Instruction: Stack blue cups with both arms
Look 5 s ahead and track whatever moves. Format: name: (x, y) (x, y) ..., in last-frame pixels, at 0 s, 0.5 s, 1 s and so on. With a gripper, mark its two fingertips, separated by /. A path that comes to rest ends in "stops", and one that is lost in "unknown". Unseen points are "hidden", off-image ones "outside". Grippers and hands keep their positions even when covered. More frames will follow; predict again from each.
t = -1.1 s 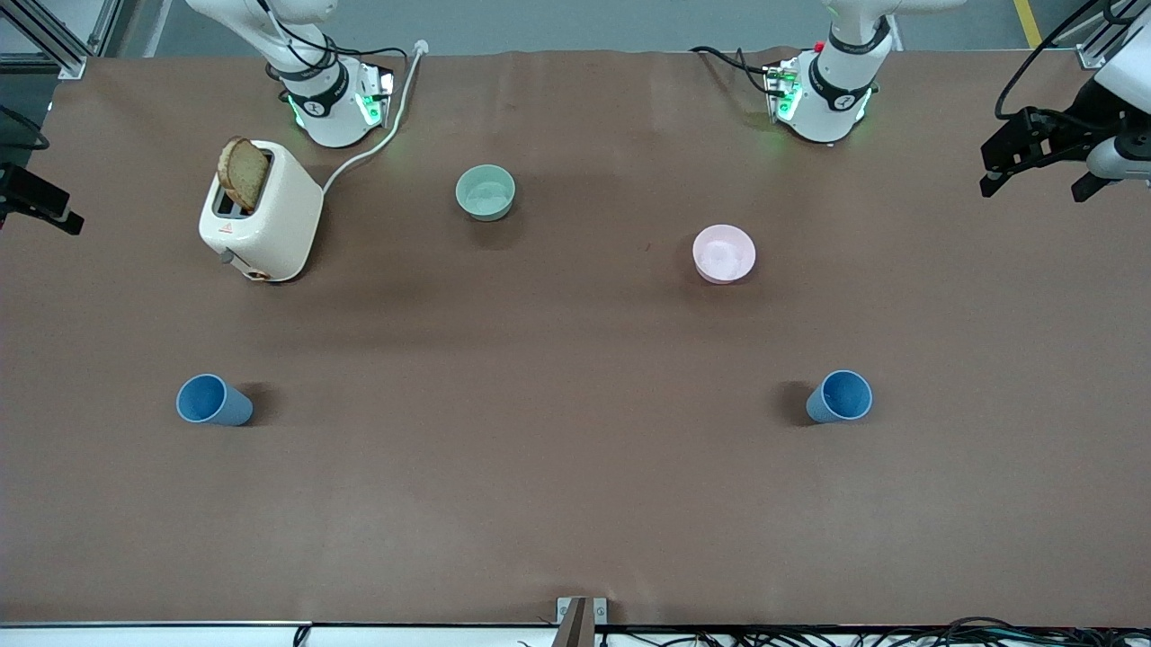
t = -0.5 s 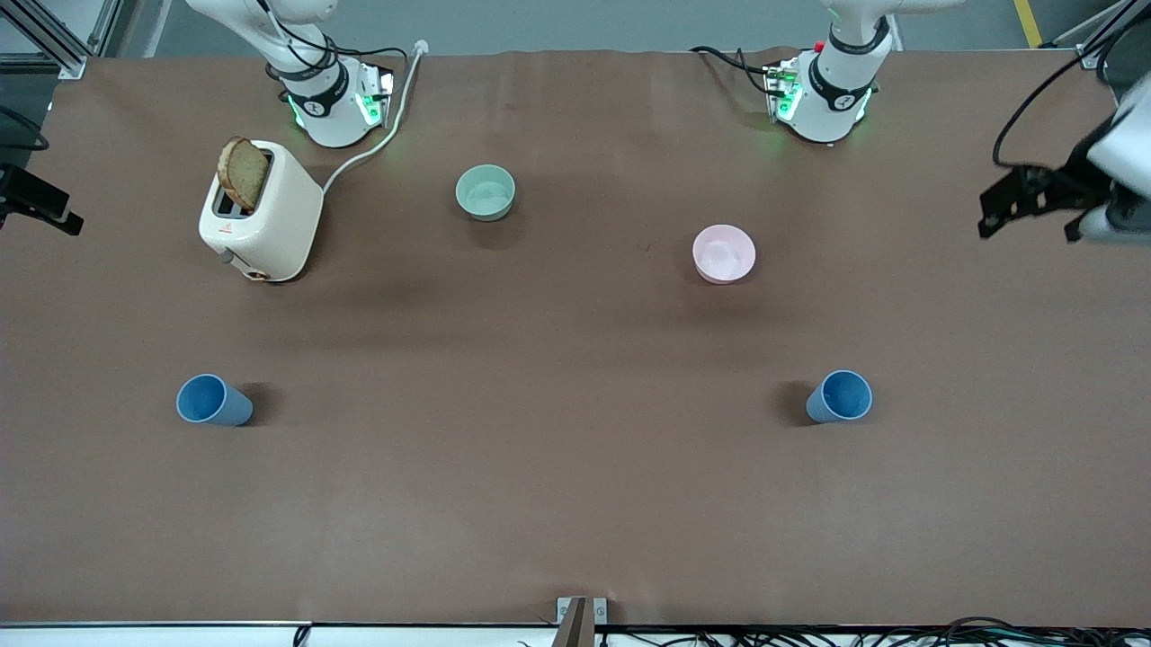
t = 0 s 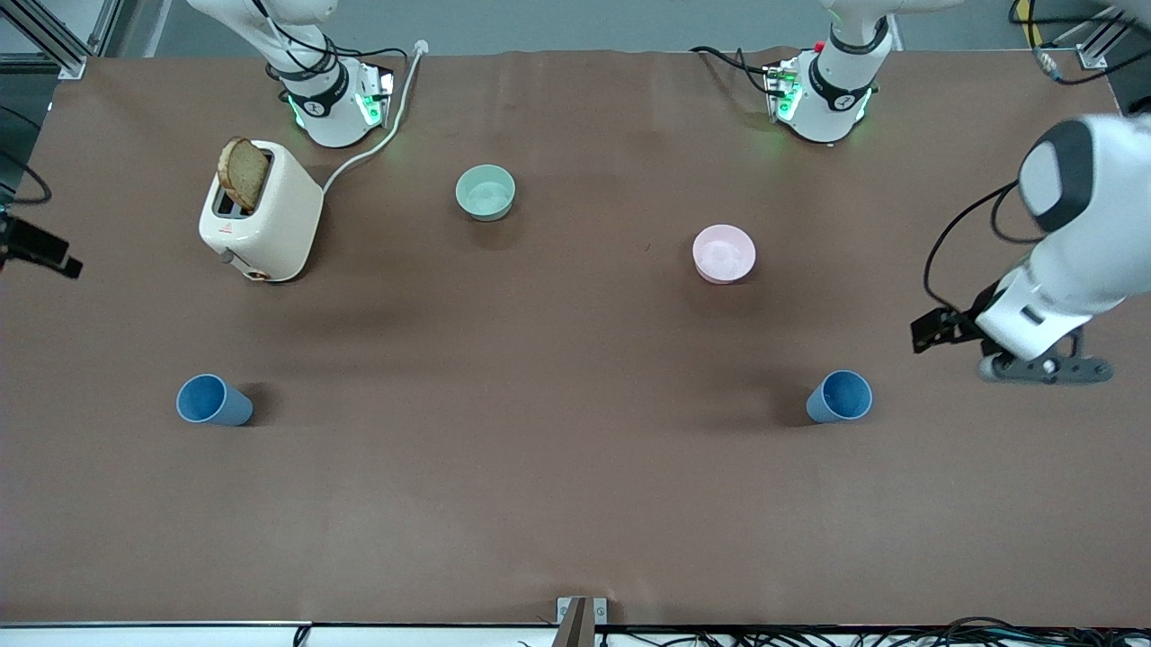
blue cup: (214, 401) (214, 401) (214, 401) (214, 401) (216, 401) (223, 398) (231, 377) (184, 304) (272, 284) (433, 297) (490, 293)
blue cup: (840, 397) (840, 397) (840, 397) (825, 395) (745, 377) (629, 340) (577, 316) stops
robot's left gripper: (917, 349)/(980, 351) (870, 390)/(921, 393) (851, 393)/(885, 396) (853, 394)/(857, 394) (765, 386)/(767, 386) (637, 333)/(639, 333) (588, 308)/(591, 307) (589, 342)/(620, 332) (720, 366)/(784, 349) (884, 299)/(962, 292) (965, 241)/(1045, 238)
robot's right gripper: (6, 266)/(77, 272) (65, 371)/(122, 374) (133, 402)/(178, 404) (167, 397)/(201, 398) (193, 397)/(196, 397) (194, 398)/(196, 398) (206, 378)/(209, 378) (150, 289)/(154, 290) (173, 268)/(177, 269) (397, 288)/(401, 288) (528, 303)/(531, 304)

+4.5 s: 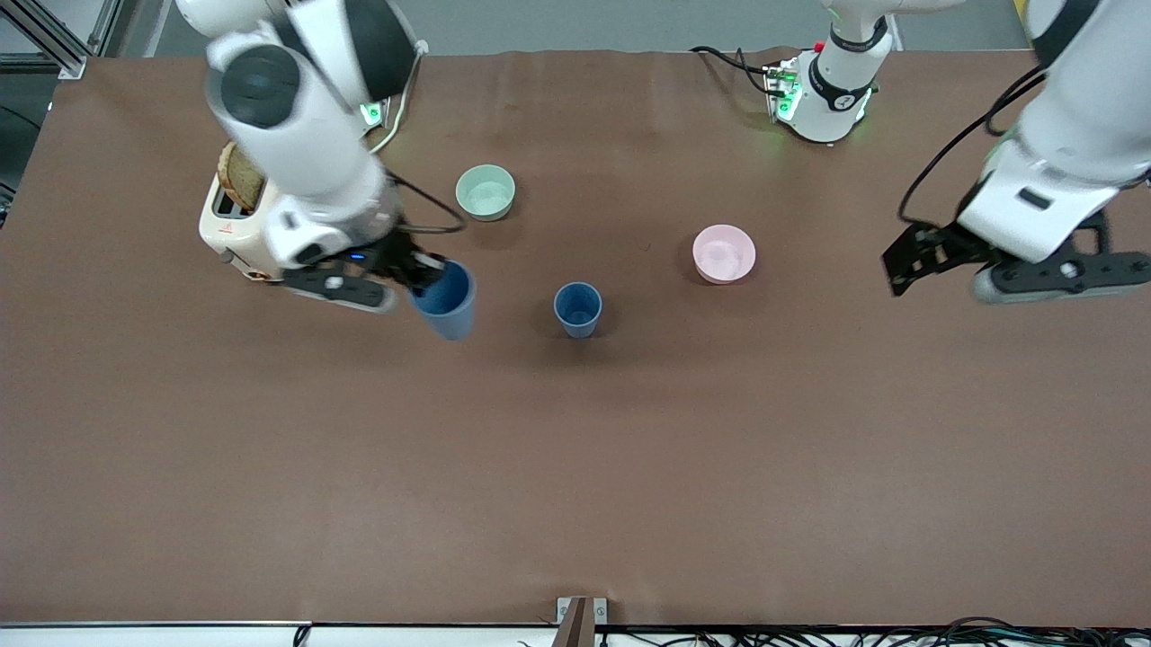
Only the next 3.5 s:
blue cup: (444, 298) (494, 293) (543, 287) (584, 285) (580, 301) stops
robot's left gripper: (892, 293)/(970, 287) (966, 237)/(1046, 234) (952, 207)/(1029, 204) (944, 218)/(1018, 216) stops
robot's right gripper: (411, 289)/(414, 289) (534, 302)/(536, 303) (561, 272)/(564, 273) (561, 270)/(564, 271) (554, 275)/(571, 280) (414, 301)/(468, 323) (168, 280)/(228, 297) (19, 218)/(89, 230)

